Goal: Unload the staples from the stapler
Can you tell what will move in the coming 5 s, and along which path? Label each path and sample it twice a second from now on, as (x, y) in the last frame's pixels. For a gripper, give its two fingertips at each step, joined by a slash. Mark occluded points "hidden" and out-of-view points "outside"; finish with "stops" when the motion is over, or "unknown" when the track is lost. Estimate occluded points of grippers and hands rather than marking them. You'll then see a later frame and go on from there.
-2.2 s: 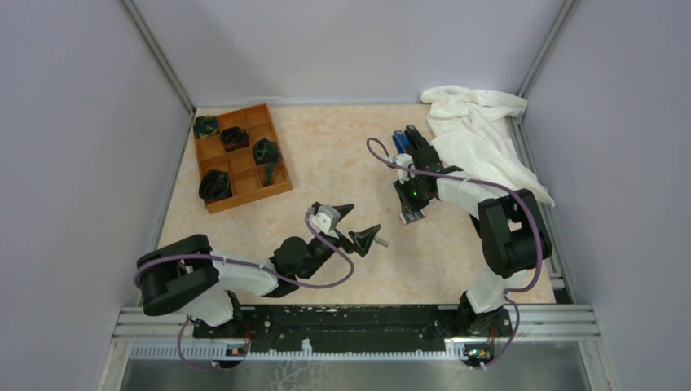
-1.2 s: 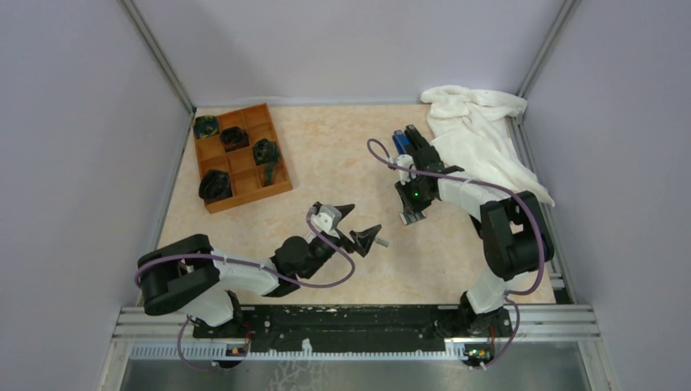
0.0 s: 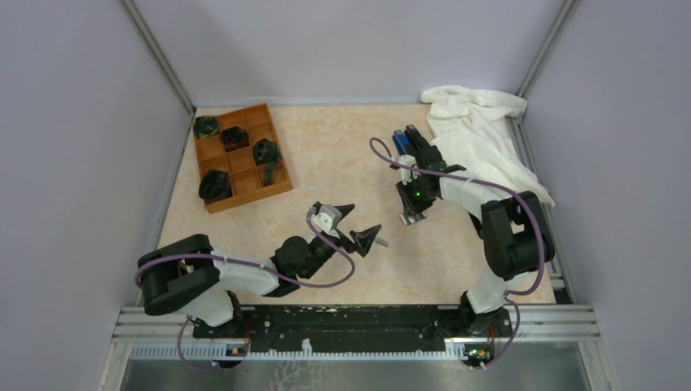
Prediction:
robot's left gripper: (356, 206)/(381, 225) (357, 205)/(381, 224) (357, 205)/(381, 224) (356, 205)/(381, 224) (356, 205)/(381, 224) (356, 205)/(381, 224) (356, 204)/(380, 223) (342, 206)/(362, 225) (362, 228)/(367, 257) (366, 227)/(366, 252) (368, 231)/(367, 246)
robot's right gripper: (407, 214)/(411, 211) (408, 216)/(411, 214) (411, 217)/(412, 216) (409, 218)/(411, 217) (406, 220)/(409, 219) (408, 217)/(410, 216) (406, 205)/(408, 203) (396, 188)/(398, 184) (392, 214)/(394, 207) stops

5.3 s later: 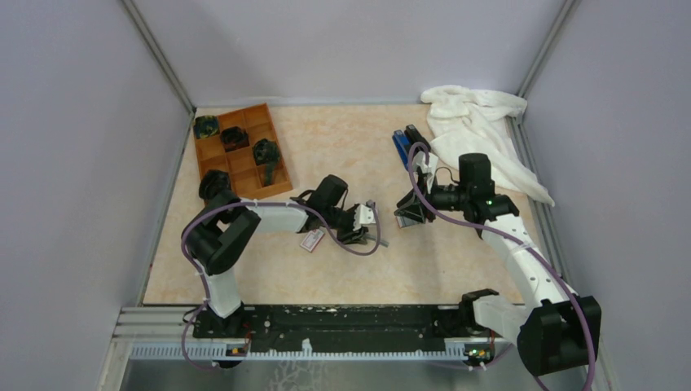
silver staple strip: (370, 237) (370, 238) (369, 238) (364, 237) (368, 228) (373, 216) (376, 212) (378, 208) stops
robot's left gripper: (368, 232)/(367, 243) (367, 233)/(367, 240) (364, 236)/(364, 239) (359, 234)/(360, 236) (363, 229)/(364, 231) (367, 218)/(368, 219) (372, 210)/(372, 211) (374, 205)/(374, 206) stops
robot's right gripper: (395, 211)/(397, 204) (395, 211)/(397, 204) (395, 210)/(397, 204) (395, 210)/(397, 204) (390, 208)/(392, 201) (395, 199)/(397, 194) (392, 199)/(395, 192) (384, 203)/(385, 195) stops

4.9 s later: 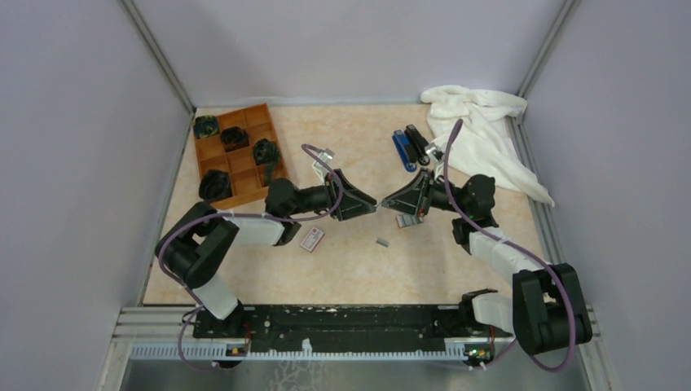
silver staple strip: (379, 206) (381, 207) (392, 202) (405, 210) (409, 209) (410, 211) (410, 214) stops
robot's left gripper: (376, 200)/(375, 207) (359, 201)/(364, 210) (312, 213)/(327, 222) (321, 217)/(336, 231) (356, 218)/(376, 240) (356, 209)/(380, 229) stops
robot's right gripper: (382, 201)/(382, 199) (383, 201)/(384, 199) (394, 193)/(396, 191) (404, 211)/(407, 209) (407, 208)/(410, 206) (407, 209)/(409, 207) (407, 210)/(410, 208) (409, 214)/(412, 212) stops

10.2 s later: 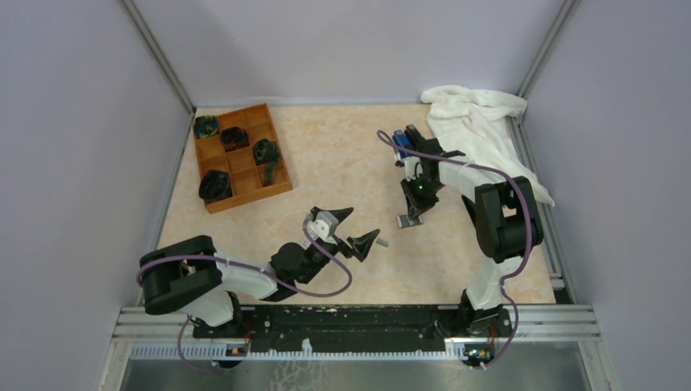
robot's left gripper: (355, 209)/(379, 229) (355, 209)/(379, 229) (355, 209)/(379, 229) (355, 209)/(379, 229) (355, 209)/(379, 229) (355, 209)/(379, 229) (355, 209)/(379, 229) (355, 209)/(379, 229) (355, 209)/(379, 229) (351, 216)/(371, 242) (366, 235)/(372, 268)
robot's right gripper: (410, 217)/(413, 216) (410, 218)/(413, 216) (411, 218)/(413, 217) (414, 219)/(415, 219) (411, 220)/(413, 219) (410, 221)/(412, 220) (411, 221)/(413, 220) (410, 222)/(413, 221) (407, 222)/(409, 221) (391, 206)/(394, 201) (390, 221)/(392, 201)

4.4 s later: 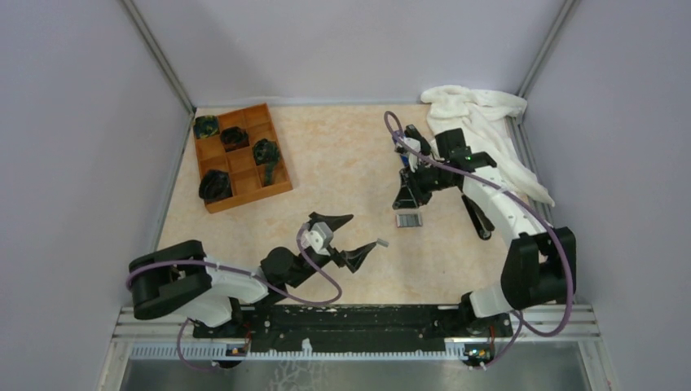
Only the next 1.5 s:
robot's left gripper: (354, 216)/(375, 241) (362, 231)/(371, 264) (376, 222)/(375, 251) (380, 234)/(375, 256)
robot's right gripper: (394, 206)/(396, 203) (390, 221)/(391, 202) (396, 211)/(401, 192) (404, 196)/(415, 179)

